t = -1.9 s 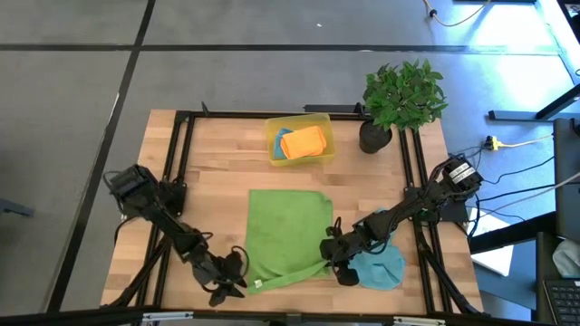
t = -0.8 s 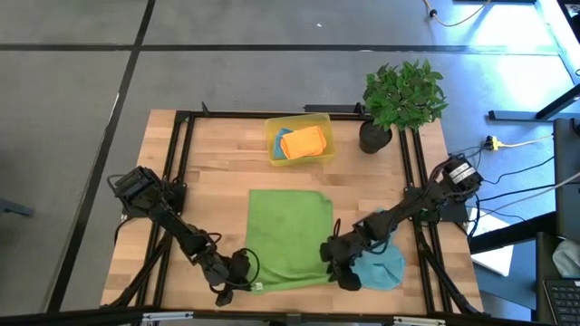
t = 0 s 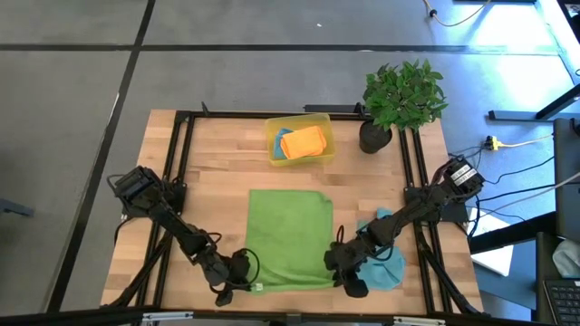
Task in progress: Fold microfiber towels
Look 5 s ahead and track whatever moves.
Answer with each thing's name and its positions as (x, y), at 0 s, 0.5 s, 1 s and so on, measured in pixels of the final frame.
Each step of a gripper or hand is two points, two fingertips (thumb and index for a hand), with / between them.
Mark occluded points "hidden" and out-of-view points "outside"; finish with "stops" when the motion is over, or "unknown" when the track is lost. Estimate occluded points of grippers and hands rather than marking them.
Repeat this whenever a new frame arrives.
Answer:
green microfiber towel: (290, 240) (292, 244) (293, 233) (290, 221) (294, 216) stops
human hand: outside outside outside outside outside outside outside outside outside (49, 18)/(59, 24) (65, 37)/(74, 43)
robot's left gripper: (250, 288)/(250, 288) (250, 288)/(250, 288) (252, 249)/(252, 249) (249, 200)/(249, 200) (257, 187)/(258, 190) (258, 179)/(261, 186) (280, 203)/(281, 211) (256, 194)/(257, 202) (244, 192)/(244, 201) (240, 207)/(238, 215) (238, 213)/(235, 221)
robot's right gripper: (335, 288)/(334, 283) (336, 295)/(335, 294) (333, 244)/(333, 244) (333, 210)/(333, 210) (334, 201)/(334, 199) (329, 190)/(333, 182) (303, 219)/(302, 208) (334, 204)/(333, 199) (356, 199)/(356, 193) stops

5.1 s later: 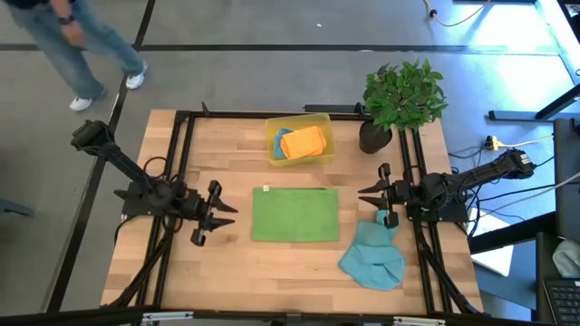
human hand: (69, 42)/(78, 48) (34, 67)/(42, 72) (98, 100)/(108, 101) (54, 160)/(66, 164) outside outside outside outside outside outside outside

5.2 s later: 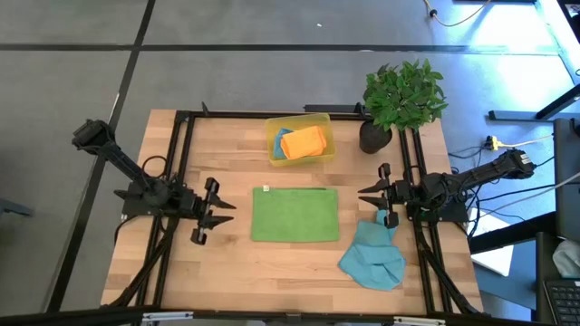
robot's left gripper: (236, 209)/(234, 217) (234, 189)/(234, 198) (249, 205)/(248, 214) (280, 207)/(279, 216) (291, 211)/(290, 220) (290, 213)/(290, 221) (290, 211)/(290, 219) (291, 201)/(292, 209) (292, 204)/(292, 212) (292, 208)/(292, 216) (291, 224)/(288, 233)
robot's right gripper: (359, 197)/(359, 192) (359, 197)/(359, 192) (358, 199)/(358, 193) (359, 197)/(359, 192) (370, 214)/(367, 209) (365, 220)/(362, 215) (344, 205)/(343, 200) (334, 200)/(334, 196) (312, 217)/(312, 212) (305, 235)/(304, 215) (309, 245)/(305, 229)

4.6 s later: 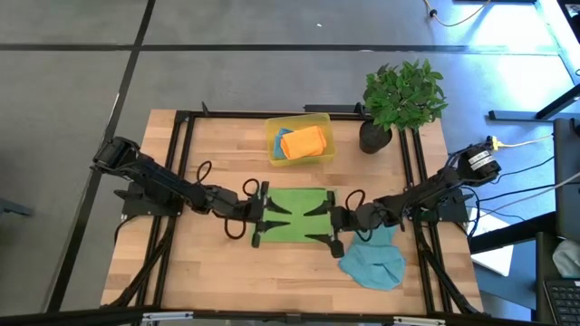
green microfiber towel: (295, 215) (295, 215) (295, 215) (295, 215) (295, 215) (295, 214) (295, 214) (296, 215) (302, 218) stops
robot's left gripper: (292, 213)/(291, 222) (292, 222)/(289, 231) (292, 213)/(291, 225) (284, 200)/(285, 213) (282, 202)/(282, 204) (275, 198)/(275, 198) (269, 201)/(269, 201) (267, 215)/(267, 215) (271, 237)/(271, 238) (280, 234)/(280, 236) (281, 233)/(281, 235)
robot's right gripper: (305, 236)/(304, 216) (308, 240)/(306, 225) (305, 232)/(305, 220) (308, 232)/(309, 220) (313, 246)/(312, 238) (323, 244)/(323, 243) (331, 232)/(331, 231) (329, 220)/(330, 220) (340, 203)/(340, 203) (323, 234)/(323, 234) (310, 270)/(308, 264)

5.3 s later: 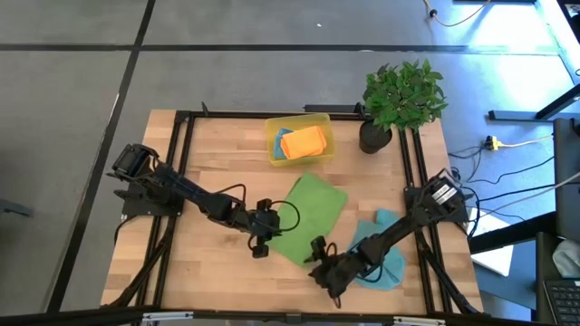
green microfiber towel: (306, 220) (306, 220) (306, 219) (306, 215) (306, 213) (305, 213) (305, 213) (300, 219) (295, 228) (292, 228) (291, 224)
robot's left gripper: (281, 233)/(281, 235) (282, 232)/(282, 234) (282, 234)/(282, 236) (277, 239)/(275, 246) (268, 238)/(264, 250) (268, 235)/(265, 245) (264, 242)/(264, 242) (267, 263)/(267, 263) (271, 263)/(271, 263) (274, 246)/(274, 246) (267, 222)/(267, 222)
robot's right gripper: (310, 275)/(305, 263) (310, 269)/(306, 260) (308, 264)/(307, 263) (306, 252)/(306, 252) (308, 241)/(308, 241) (308, 237)/(308, 237) (309, 243)/(309, 243) (314, 264)/(314, 264) (317, 255)/(317, 255) (319, 225)/(319, 225) (315, 208)/(315, 208)

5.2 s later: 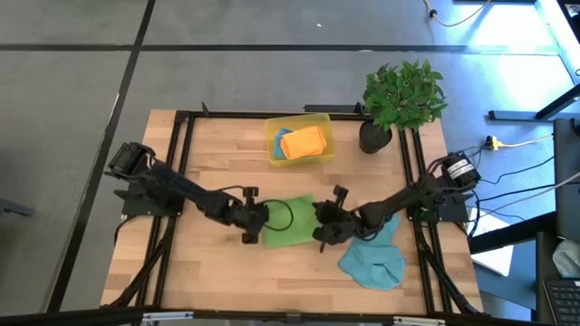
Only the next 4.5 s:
robot's left gripper: (265, 216)/(265, 216) (266, 206)/(266, 208) (266, 194)/(267, 200) (269, 231)/(269, 238) (267, 233)/(267, 239) (268, 234)/(267, 243) (270, 231)/(268, 244) (271, 225)/(269, 236) (267, 236)/(267, 236) (271, 219)/(271, 219)
robot's right gripper: (314, 204)/(314, 204) (314, 198)/(315, 196) (318, 202)/(321, 196) (316, 230)/(317, 223) (316, 229)/(317, 222) (317, 239)/(317, 232) (314, 247)/(314, 231) (316, 240)/(316, 228) (316, 241)/(315, 240) (320, 222)/(320, 222)

